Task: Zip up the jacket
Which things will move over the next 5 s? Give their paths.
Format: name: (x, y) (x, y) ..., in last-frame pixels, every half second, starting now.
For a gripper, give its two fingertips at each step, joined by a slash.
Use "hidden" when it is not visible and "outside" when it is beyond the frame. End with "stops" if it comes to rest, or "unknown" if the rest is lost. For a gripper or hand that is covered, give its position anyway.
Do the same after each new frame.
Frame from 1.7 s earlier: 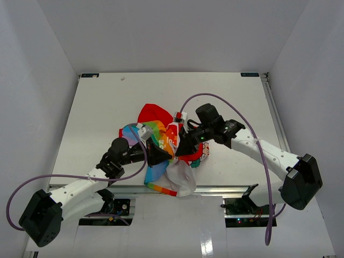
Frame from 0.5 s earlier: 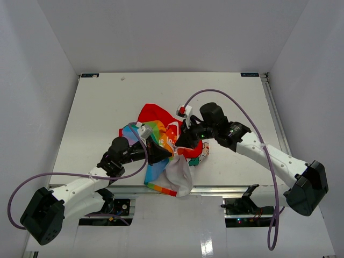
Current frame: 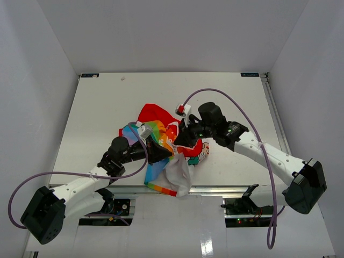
robot's left gripper: (172, 153)/(172, 153) (172, 153)/(172, 153) (172, 153)/(172, 153) (172, 151)/(172, 151) (169, 148)/(174, 156) (160, 138)/(165, 138) (154, 141)/(159, 137) (156, 148)/(160, 141) (159, 151)/(162, 142) (161, 148)/(164, 140) (163, 143)/(164, 141)
robot's right gripper: (174, 142)/(174, 142) (174, 141)/(174, 141) (172, 141)/(172, 141) (174, 138)/(174, 138) (175, 133)/(175, 133) (171, 136)/(171, 136) (169, 135)/(169, 135) (168, 136)/(168, 136) stops

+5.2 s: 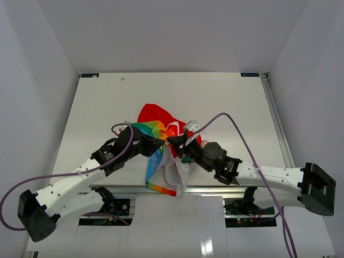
robot's left gripper: (164, 141)/(164, 141) (158, 142)/(158, 142) (155, 144)/(155, 144) (152, 144)/(152, 144) (151, 148)/(156, 140) (154, 150)/(158, 143) (157, 146)/(157, 146) (150, 145)/(150, 145) (146, 146)/(146, 146) (135, 142)/(135, 142) (132, 138)/(132, 138)
robot's right gripper: (167, 138)/(167, 138) (170, 140)/(170, 140) (169, 137)/(169, 137) (166, 134)/(166, 134) (162, 137)/(162, 137) (160, 139)/(160, 139) (159, 140)/(159, 140) (167, 143)/(167, 143) (179, 133)/(179, 133) (193, 105)/(193, 105) (195, 99)/(195, 99)

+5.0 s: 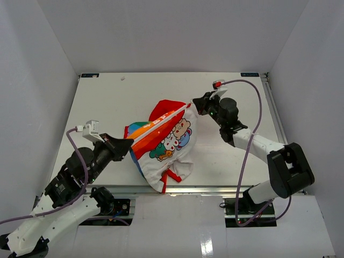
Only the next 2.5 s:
colorful hooded jacket: (163, 143) (178, 136) (176, 137) stops
robot's left gripper: (132, 138)/(132, 138) (147, 117)/(147, 117) (130, 132)/(140, 129) (138, 114)/(154, 112) (150, 123)/(165, 127) (149, 129)/(162, 136)
robot's right gripper: (195, 99)/(195, 99) (212, 96)/(212, 96) (202, 103)/(206, 102) (200, 94)/(216, 93) (194, 126)/(211, 123) (206, 132)/(223, 128)

